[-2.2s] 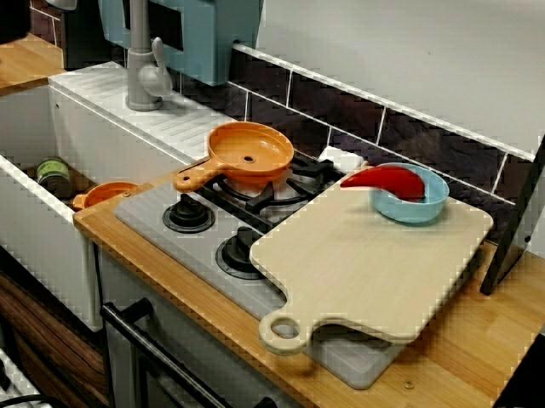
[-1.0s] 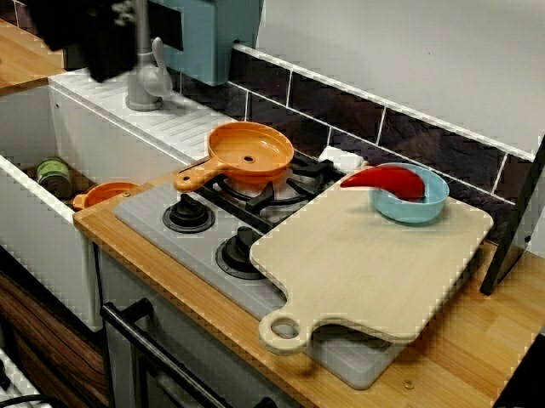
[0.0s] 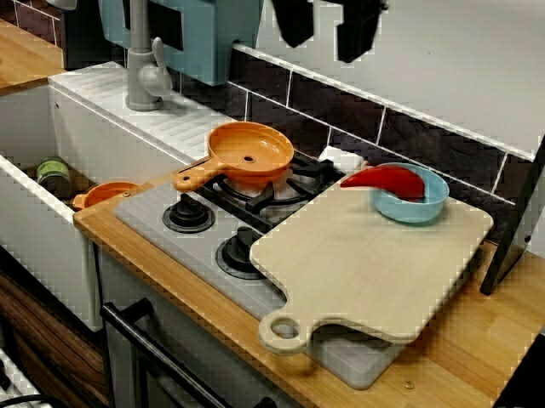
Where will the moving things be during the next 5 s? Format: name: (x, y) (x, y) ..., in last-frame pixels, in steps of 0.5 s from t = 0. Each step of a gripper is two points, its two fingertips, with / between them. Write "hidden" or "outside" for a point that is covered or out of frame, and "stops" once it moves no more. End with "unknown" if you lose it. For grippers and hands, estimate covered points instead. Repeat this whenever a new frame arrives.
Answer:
black robot gripper: (295, 45)/(347, 61) (350, 79)/(401, 97) (371, 108)/(421, 127) (371, 109)/(422, 128) (371, 114)/(419, 135) (370, 128)/(416, 150) (370, 155)/(414, 179) (374, 158)/(416, 183) (372, 167)/(414, 192) (381, 175)/(413, 198) (382, 178)/(411, 199)

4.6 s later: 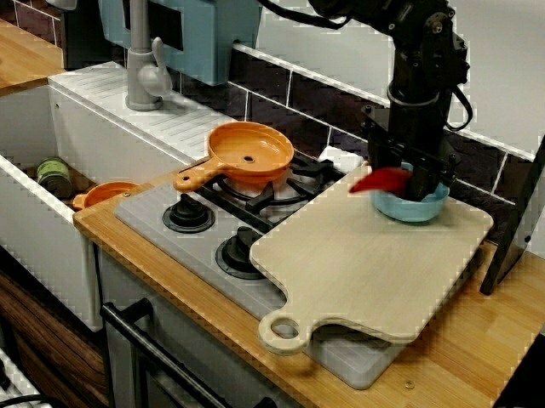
red chili pepper: (390, 182) (389, 183) (380, 159) (360, 134) (344, 141) (331, 156) (318, 171) (324, 189) (325, 213) (325, 228) (318, 242)
black robot gripper: (382, 177)/(413, 199) (382, 178)/(410, 200) (375, 158)/(402, 177) (356, 135)/(384, 152) (342, 142)/(371, 161) (332, 157)/(361, 177) (322, 171)/(351, 193) (326, 189)/(354, 212) (327, 212)/(354, 235) (327, 225)/(354, 250) (320, 233)/(350, 259)

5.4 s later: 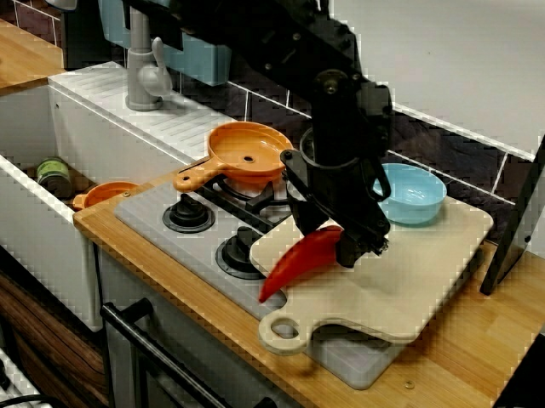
black robot gripper: (308, 238)/(345, 266) (302, 222)/(346, 259) (301, 192)/(348, 222) (300, 156)/(352, 179) (326, 132)/(380, 151) (352, 124)/(406, 141) (354, 142)/(407, 160) (356, 159)/(408, 178) (359, 177)/(409, 196) (355, 179)/(404, 198) (355, 184)/(396, 201)

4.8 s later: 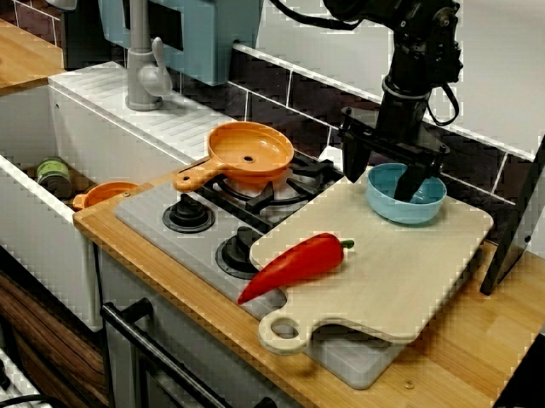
light blue bowl: (406, 194) (406, 195) (407, 198) (385, 204) (374, 207) (364, 209) stops
black robot gripper: (353, 182)/(401, 201) (358, 188)/(389, 199) (362, 190)/(377, 193) (341, 193)/(357, 197) (327, 190)/(351, 199) (315, 185)/(346, 198) (307, 170)/(350, 187) (300, 143)/(349, 160) (288, 144)/(336, 163) (273, 154)/(321, 177) (265, 169)/(312, 194)

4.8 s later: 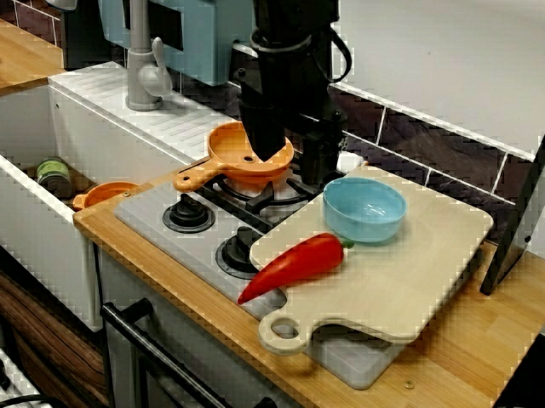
black robot gripper: (265, 160)/(312, 184) (266, 182)/(312, 209) (268, 204)/(313, 234) (272, 221)/(316, 254) (274, 233)/(318, 268) (272, 241)/(317, 276) (278, 241)/(324, 276) (279, 239)/(325, 274) (279, 241)/(325, 276) (284, 244)/(325, 275) (290, 244)/(322, 269)

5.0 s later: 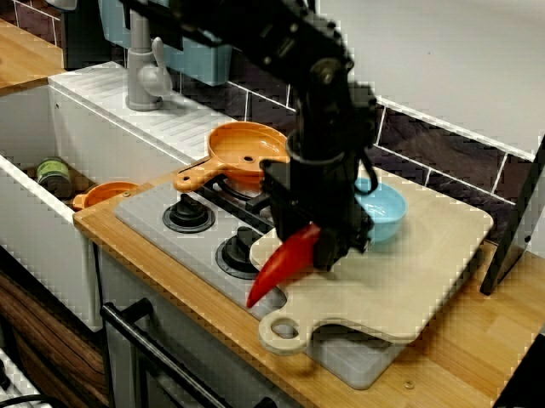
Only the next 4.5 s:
red chili pepper: (289, 259) (282, 202) (276, 144) (257, 109) (236, 103) (236, 115) (236, 123) (254, 148) (257, 154) (255, 154)
black robot gripper: (290, 244)/(322, 269) (282, 189)/(315, 211) (275, 134)/(309, 153) (257, 101)/(289, 116) (236, 97)/(266, 110) (236, 109)/(264, 122) (236, 116)/(263, 129) (232, 115)/(269, 131) (251, 107)/(290, 124) (286, 109)/(324, 128)

